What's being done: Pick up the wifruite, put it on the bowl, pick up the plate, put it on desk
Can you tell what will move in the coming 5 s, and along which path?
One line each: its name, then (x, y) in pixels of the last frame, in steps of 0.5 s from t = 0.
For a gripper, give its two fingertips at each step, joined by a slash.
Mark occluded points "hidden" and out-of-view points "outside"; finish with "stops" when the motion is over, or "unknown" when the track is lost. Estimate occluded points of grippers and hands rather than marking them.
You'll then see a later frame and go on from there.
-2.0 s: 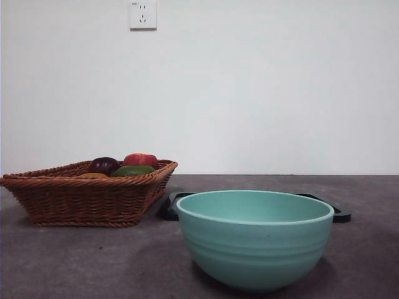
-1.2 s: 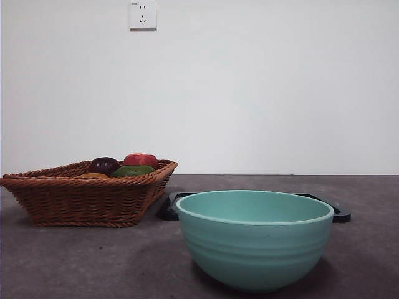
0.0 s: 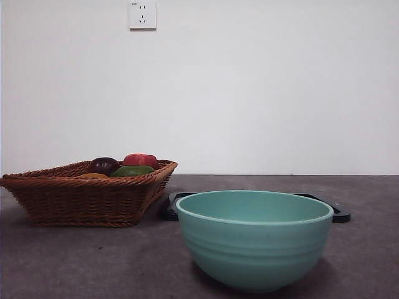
orange fruit: (92, 188) (92, 188) (92, 188) (92, 188) (92, 188) (92, 188) (92, 188) (92, 188) (92, 188) (86, 176) (101, 96)
left gripper: outside outside outside outside outside outside (49, 140)/(113, 133) (67, 173)/(126, 170) (67, 191)/(113, 190) (69, 180)/(107, 179) (83, 92)/(125, 101)

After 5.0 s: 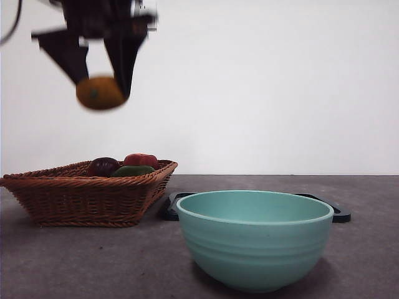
orange fruit: (102, 93) (173, 24) (236, 94) (241, 217) (247, 229) (252, 236) stops
left gripper: (84, 88)/(126, 98) (148, 29)/(207, 24) (205, 98)/(275, 97) (215, 216)/(281, 226) (219, 224)/(286, 235) (217, 206)/(305, 220) (226, 125)/(327, 112) outside outside outside outside

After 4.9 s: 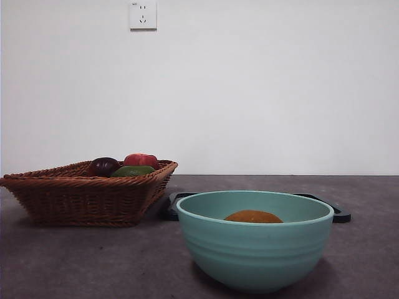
orange fruit: (252, 237) (252, 237) (251, 236) (242, 235) (241, 227) (236, 192) (224, 168) (229, 185) hidden hidden hidden
teal bowl: (255, 239) (255, 239) (255, 239) (256, 239) (258, 231) (247, 192) (231, 168) (237, 186) (239, 188) stops
right gripper: outside (331, 47)/(389, 92) (299, 148)/(356, 171) (298, 204)/(333, 211) (294, 226)/(311, 225) (278, 184)/(287, 185) (260, 163)/(267, 164) (270, 159)/(281, 163) (292, 58)/(327, 67) (305, 0)/(353, 13) outside

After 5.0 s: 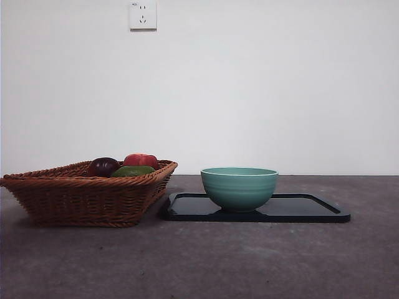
orange fruit: hidden hidden hidden hidden hidden hidden hidden hidden (226, 119) (182, 33) (37, 44)
left gripper: outside outside (71, 8)/(143, 2) (149, 64)/(217, 51) (204, 123)/(264, 112) (217, 168)/(269, 166) (220, 184)/(259, 184) (220, 185)/(249, 185) (213, 127)/(246, 130) (166, 31)/(203, 31) (19, 40)/(65, 48)

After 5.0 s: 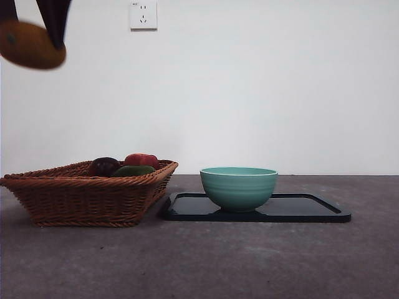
orange fruit: (31, 45) (88, 141) (95, 189) (97, 186) stops
left gripper: (12, 40)/(59, 49) (72, 138)/(111, 141) (80, 188)/(113, 189) (74, 145)/(129, 141) outside outside outside outside outside outside outside
right gripper: outside outside outside outside outside outside outside outside (262, 54)/(322, 72) (241, 133)/(299, 146) (256, 174)/(285, 178)

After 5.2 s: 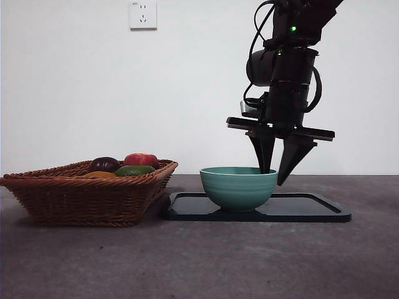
teal bowl: (238, 189) (241, 168) (253, 100) (263, 181) (259, 240) (251, 240) stops
right gripper: (266, 183)/(279, 185) (276, 160)/(281, 161) (296, 82)/(304, 85) (313, 160)/(323, 160) (305, 226)/(324, 229) (285, 228)/(337, 233) (309, 69)/(392, 108) outside outside outside outside

